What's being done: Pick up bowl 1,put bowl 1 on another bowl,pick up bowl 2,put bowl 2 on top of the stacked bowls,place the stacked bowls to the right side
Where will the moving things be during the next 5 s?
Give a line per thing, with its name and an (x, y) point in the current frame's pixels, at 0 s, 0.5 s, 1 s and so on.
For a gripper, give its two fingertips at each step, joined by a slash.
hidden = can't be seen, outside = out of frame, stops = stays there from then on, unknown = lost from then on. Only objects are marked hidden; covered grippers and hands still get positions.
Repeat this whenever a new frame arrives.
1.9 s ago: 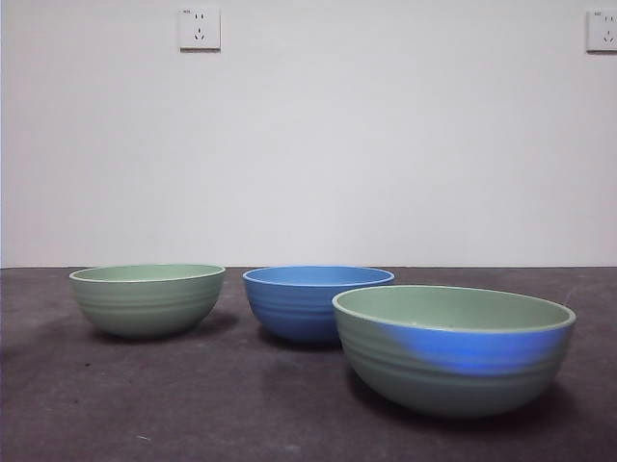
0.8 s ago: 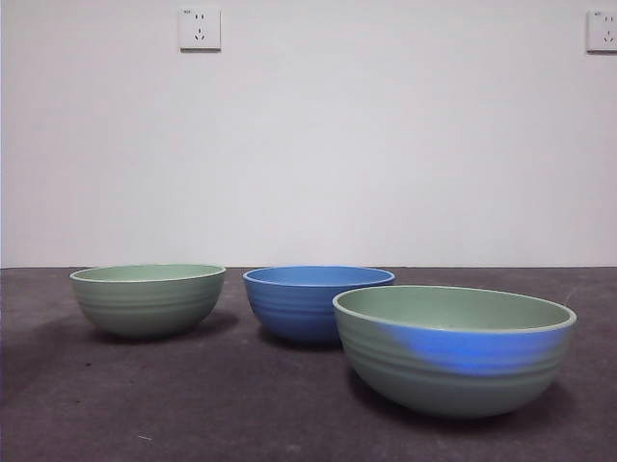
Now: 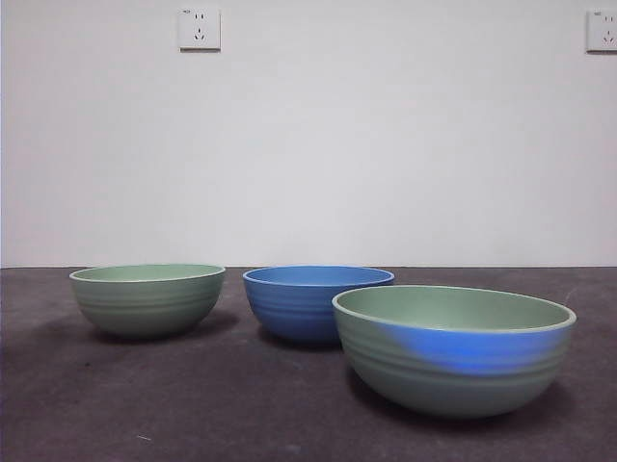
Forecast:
green bowl: (454, 351) (454, 351) (454, 351) (453, 351) (455, 301) (435, 178) (381, 182) (334, 245) (325, 270) (321, 280) (320, 279)
left gripper: outside outside outside outside outside outside outside outside outside (89, 145)/(12, 175) (114, 223)/(36, 239)
right gripper: outside (504, 147)/(605, 201) (468, 257)/(560, 292) (491, 301)/(526, 308) (514, 274)/(526, 272) (499, 158)/(510, 158) (439, 167)/(448, 167) (389, 232)/(396, 230) (356, 251)/(386, 247) (367, 138)/(410, 142) outside

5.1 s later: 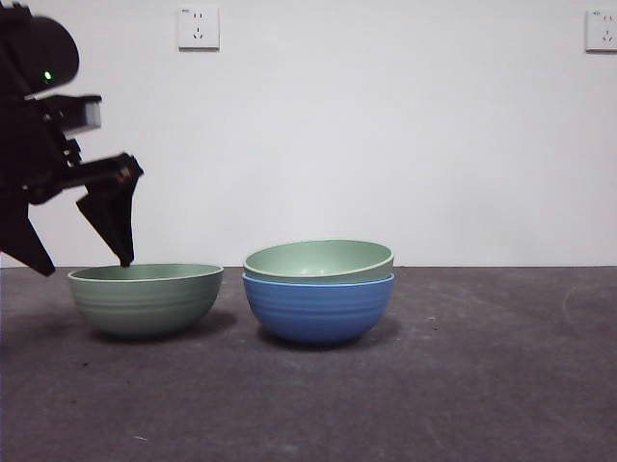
green bowl: (320, 279) (320, 279) (320, 279) (320, 279) (320, 279) (320, 279) (320, 279) (320, 279) (318, 267) (368, 230) (458, 232)
green bowl: (148, 301) (141, 296) (156, 247) (289, 154) (317, 261) (318, 265) (318, 265) (318, 264) (318, 251) (368, 216) (457, 220)
blue bowl: (319, 305) (319, 305) (319, 305) (319, 305) (319, 305) (319, 305) (319, 305) (319, 305) (317, 292) (368, 254) (458, 254)
left gripper: (127, 265)/(49, 273) (91, 279)/(83, 278) (103, 225)/(96, 225) (235, 134)/(229, 136) (265, 243)/(258, 242) (281, 214)/(228, 222) outside outside outside outside outside
right gripper: outside outside outside outside outside outside (373, 82)/(458, 111) (347, 265)/(416, 282) (370, 264)/(391, 277) (418, 226)/(438, 234) (504, 229)/(523, 237)

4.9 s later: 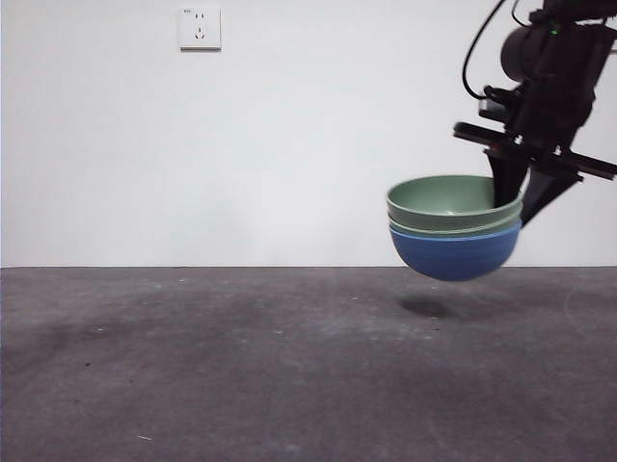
green bowl: (455, 223) (465, 255) (481, 267) (474, 270) stops
green bowl: (454, 211) (464, 243) (482, 255) (473, 259) stops
blue bowl: (455, 245) (465, 277) (480, 287) (474, 290) stops
right gripper: (501, 219)/(521, 227) (511, 251)/(530, 262) (508, 254)/(550, 279) (498, 199)/(566, 213) outside outside outside outside outside outside outside

